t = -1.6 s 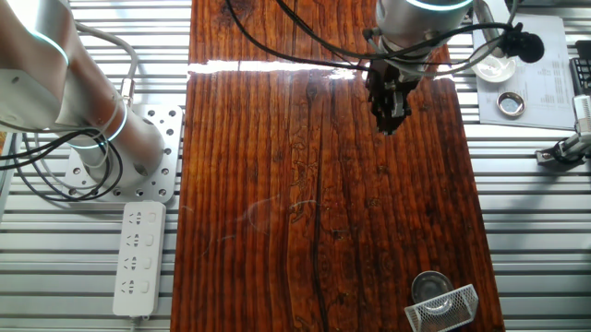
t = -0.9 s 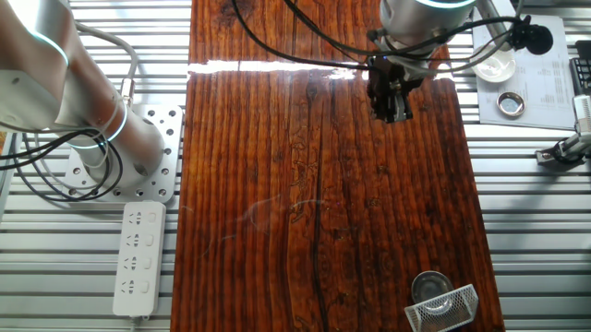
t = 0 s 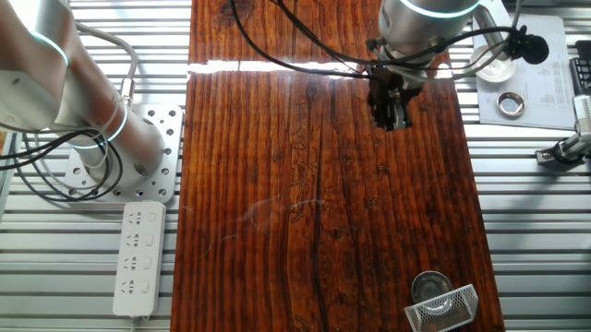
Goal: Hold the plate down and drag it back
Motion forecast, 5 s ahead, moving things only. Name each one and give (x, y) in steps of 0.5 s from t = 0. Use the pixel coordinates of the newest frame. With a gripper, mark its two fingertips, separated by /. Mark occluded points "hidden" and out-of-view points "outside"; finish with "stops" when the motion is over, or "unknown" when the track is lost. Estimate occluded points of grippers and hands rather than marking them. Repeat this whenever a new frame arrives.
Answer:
gripper: (377, 124)/(377, 124) (379, 129)/(379, 129) (380, 142)/(380, 142) (379, 148)/(379, 148) (377, 166)/(377, 166) (375, 173)/(375, 173) (376, 173)/(376, 173) (376, 172)/(376, 172) (376, 172)/(376, 172) (377, 182)/(377, 182) (387, 211)/(387, 211)

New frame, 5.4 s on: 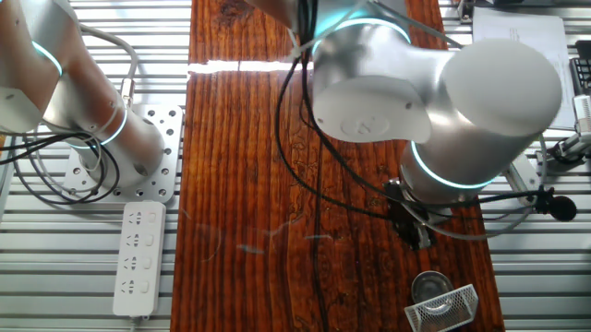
gripper: (399, 231)/(399, 231) (404, 238)/(404, 238) (404, 238)/(404, 238) (404, 238)/(404, 238) (406, 242)/(408, 248) (410, 256)/(414, 266) (412, 265)/(418, 275) (426, 270)/(431, 279) stops

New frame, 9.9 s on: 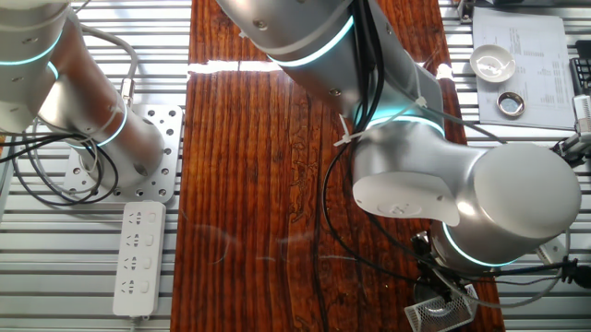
small round metal plate: (434, 294) (434, 294) (433, 293) (433, 292) (433, 289) (433, 286) (434, 285) (435, 284) stops
gripper: (427, 278)/(428, 279) (427, 277)/(428, 278) (427, 274)/(427, 276) (426, 273)/(427, 274) (426, 272)/(427, 273) (425, 269)/(426, 271) (426, 268)/(427, 270) (428, 267)/(429, 268) (428, 267)/(429, 268) (428, 265)/(429, 267) (427, 262)/(428, 263)

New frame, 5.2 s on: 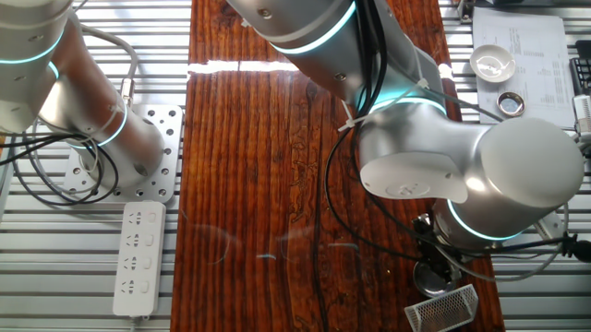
small round metal plate: (434, 278) (434, 276) (434, 273) (433, 271) (433, 269) (432, 266) (430, 262) (427, 256) (424, 252) (423, 248) (422, 246)
gripper: (427, 260)/(427, 262) (427, 259)/(428, 261) (427, 256)/(428, 257) (427, 254)/(427, 255) (426, 252)/(427, 253) (425, 249)/(426, 250) (423, 245)/(424, 246) (421, 240)/(422, 242) (419, 236)/(419, 237) (416, 232)/(417, 233) (416, 231)/(417, 232)

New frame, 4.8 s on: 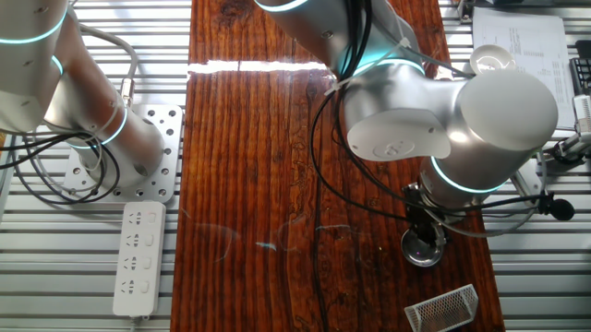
small round metal plate: (422, 246) (422, 246) (422, 246) (422, 246) (421, 244) (420, 240) (419, 237) (418, 236) (418, 235) (417, 232) (416, 230)
gripper: (416, 231)/(417, 232) (416, 231)/(417, 232) (415, 231)/(416, 232) (415, 231)/(416, 233) (415, 231)/(416, 233) (414, 226)/(414, 227) (412, 222)/(413, 224) (411, 221)/(412, 222) (411, 220)/(412, 221) (410, 216)/(411, 218) (409, 214)/(410, 215)

